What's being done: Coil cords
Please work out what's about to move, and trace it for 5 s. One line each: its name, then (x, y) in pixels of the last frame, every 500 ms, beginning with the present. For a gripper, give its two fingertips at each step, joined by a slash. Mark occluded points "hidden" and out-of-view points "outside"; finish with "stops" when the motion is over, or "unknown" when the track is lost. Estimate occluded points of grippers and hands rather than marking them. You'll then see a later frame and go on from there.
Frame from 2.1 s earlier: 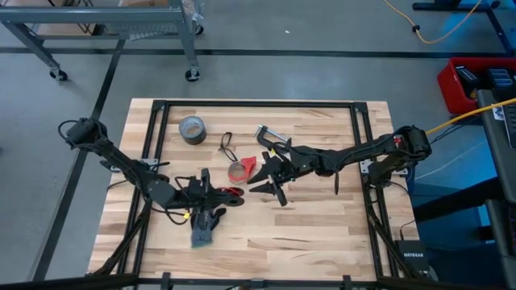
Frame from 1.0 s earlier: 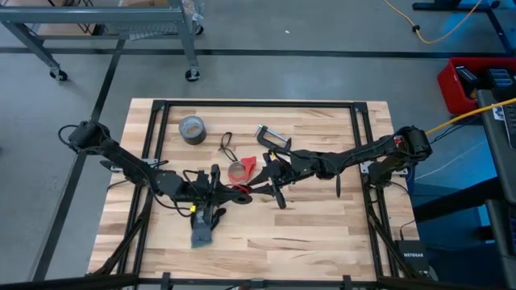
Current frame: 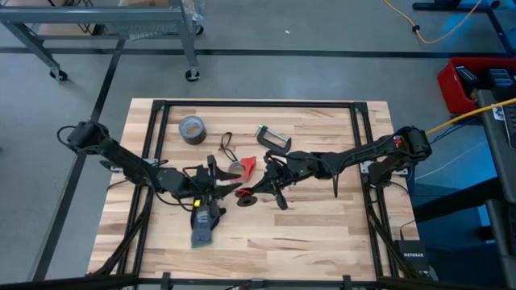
black wire spool: (246, 197) (249, 188) (251, 181) (250, 174) (249, 167) (252, 164) (259, 168) (264, 169) (259, 157) (250, 133) (253, 130)
red wire: (243, 193) (243, 184) (244, 177) (245, 172) (246, 167) (248, 164) (252, 167) (254, 168) (251, 162) (247, 154) (247, 166)
robot's left gripper: (241, 176)/(242, 182) (233, 175)/(235, 181) (234, 176)/(236, 181) (236, 179)/(237, 181) (240, 178)/(240, 178) (249, 178)/(249, 178) (250, 185)/(250, 185) (231, 166)/(231, 166) (245, 165)/(245, 165) (251, 187)/(251, 187) (242, 195)/(242, 195)
robot's right gripper: (251, 191)/(251, 191) (257, 178)/(257, 178) (257, 178)/(257, 178) (256, 177)/(256, 177) (258, 168)/(258, 168) (255, 152)/(255, 152) (258, 149)/(258, 149) (275, 171)/(275, 171) (265, 157)/(265, 157) (258, 130)/(258, 130) (258, 129)/(258, 129)

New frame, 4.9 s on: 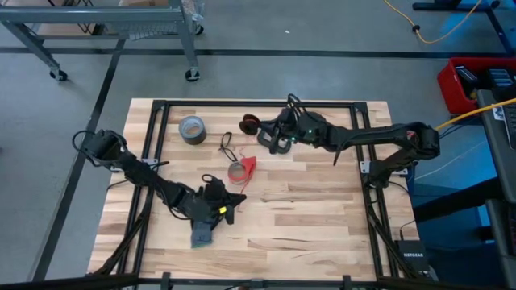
black wire spool: (250, 124) (267, 156) (273, 165) (265, 143) (266, 126) (264, 123) (264, 155) (280, 179) (278, 173) (264, 155) (260, 145)
red wire: (246, 165) (249, 168) (251, 167) (252, 164) (254, 171) (256, 178) (246, 190) (245, 190) (251, 178) (259, 181) (254, 182)
robot's left gripper: (246, 196)/(246, 196) (232, 185)/(232, 185) (234, 163)/(234, 163) (246, 180)/(246, 180) (247, 211)/(247, 211) (242, 225)/(242, 225) (235, 205)/(235, 205) (234, 200)/(234, 200) (237, 184)/(237, 184) (256, 190)/(256, 190) (256, 210)/(256, 210)
robot's right gripper: (258, 123)/(258, 123) (273, 164)/(273, 164) (281, 163)/(281, 163) (269, 139)/(269, 139) (274, 123)/(274, 123) (273, 118)/(273, 118) (267, 152)/(267, 152) (284, 176)/(284, 176) (285, 171)/(285, 171) (270, 153)/(270, 153) (265, 143)/(265, 143)

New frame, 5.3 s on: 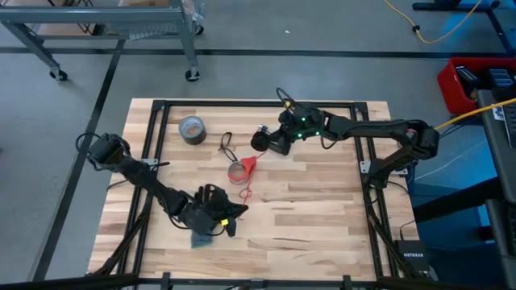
black wire spool: (260, 141) (275, 157) (291, 185) (299, 193) (303, 180) (301, 178) (297, 180) (297, 178) (298, 174) (303, 163) (309, 159)
red wire: (248, 182) (250, 181) (257, 183) (260, 186) (261, 185) (262, 194) (265, 211) (266, 211) (271, 206) (284, 193) (290, 191)
robot's left gripper: (248, 207)/(248, 207) (239, 199)/(239, 199) (239, 187)/(239, 187) (236, 186)/(236, 186) (231, 192)/(231, 192) (234, 212)/(236, 213) (239, 217)/(241, 221) (258, 181)/(261, 187) (267, 174)/(269, 180) (266, 181)/(268, 186) (267, 176)/(268, 183)
robot's right gripper: (267, 139)/(267, 139) (281, 152)/(281, 152) (295, 181)/(295, 181) (302, 191)/(302, 191) (316, 167)/(316, 167) (309, 172)/(309, 172) (303, 176)/(302, 176) (302, 173)/(302, 173) (303, 171)/(303, 171) (309, 157)/(309, 157) (316, 152)/(316, 152)

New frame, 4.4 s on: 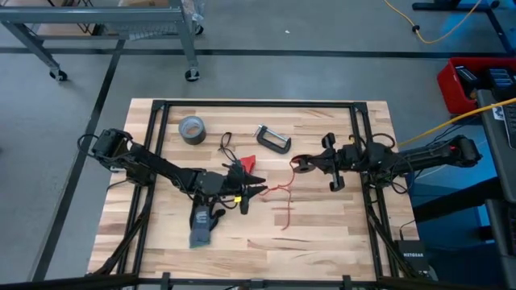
black wire spool: (302, 164) (308, 160) (314, 156) (315, 155) (315, 155) (315, 155) (315, 155) (316, 155) (319, 151) (322, 147) (327, 135)
red wire: (283, 193) (288, 191) (294, 189) (296, 181) (298, 175) (298, 175) (301, 175) (301, 177) (299, 178) stops
robot's left gripper: (266, 181)/(268, 186) (266, 178)/(268, 184) (271, 179)/(272, 185) (290, 189)/(291, 194) (297, 185)/(299, 190) (298, 180)/(300, 184) (299, 178)/(301, 182) (303, 180)/(305, 184) (304, 183)/(304, 184) (297, 201)/(297, 201) (279, 217)/(279, 217)
robot's right gripper: (307, 159)/(307, 159) (316, 153)/(316, 152) (319, 151)/(319, 151) (319, 151)/(319, 151) (319, 151)/(319, 151) (319, 151)/(319, 150) (319, 151)/(319, 150) (319, 151)/(319, 150) (319, 151)/(319, 150) (326, 143)/(326, 142) (332, 132)/(332, 132)

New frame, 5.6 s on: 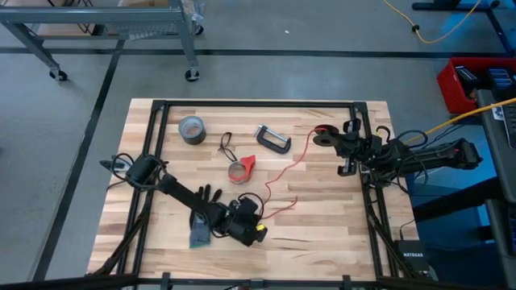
black wire spool: (325, 135) (325, 136) (324, 134) (318, 141) (298, 153) (289, 146) (289, 156) (289, 153) (289, 151) stops
red wire: (285, 179) (286, 178) (285, 176) (281, 178) (275, 181) (268, 176) (270, 180) (271, 180) (273, 180) (274, 176) (277, 168)
robot's left gripper: (262, 216)/(262, 216) (261, 212)/(265, 216) (252, 224)/(255, 228) (241, 199)/(244, 202) (264, 170)/(268, 174) (266, 186)/(269, 190) (267, 172)/(270, 176) (239, 165)/(241, 168) (264, 169)/(265, 173) (270, 173)/(272, 177) (269, 174)/(271, 178)
robot's right gripper: (330, 133)/(330, 133) (328, 137)/(328, 137) (329, 130)/(329, 130) (321, 141)/(322, 140) (303, 150)/(303, 149) (296, 144)/(296, 144) (294, 153)/(294, 152) (295, 153)/(295, 153) (294, 146)/(294, 146) stops

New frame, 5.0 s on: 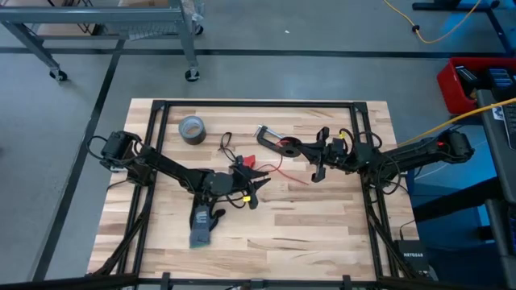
black wire spool: (290, 147) (288, 145) (286, 143) (284, 143) (283, 142) (276, 142) (267, 148) (269, 155) (269, 161) (271, 161) (276, 156)
red wire: (277, 168) (278, 168) (278, 168) (277, 168) (275, 170) (278, 177) (279, 182) (277, 181) (270, 179) (264, 175) (264, 173)
robot's left gripper: (269, 174)/(271, 178) (271, 167)/(273, 171) (271, 166)/(273, 171) (269, 166)/(271, 170) (270, 168)/(270, 168) (279, 173)/(279, 173) (281, 173)/(281, 173) (278, 172)/(278, 172) (265, 164)/(265, 164) (250, 165)/(250, 165) (252, 168)/(252, 168)
robot's right gripper: (296, 145)/(296, 144) (298, 142)/(298, 142) (291, 141)/(291, 140) (291, 140)/(291, 140) (291, 138)/(291, 138) (283, 139)/(283, 139) (275, 146)/(275, 146) (275, 153)/(275, 153) (275, 158)/(275, 158) (279, 160)/(279, 160) (285, 149)/(285, 149)

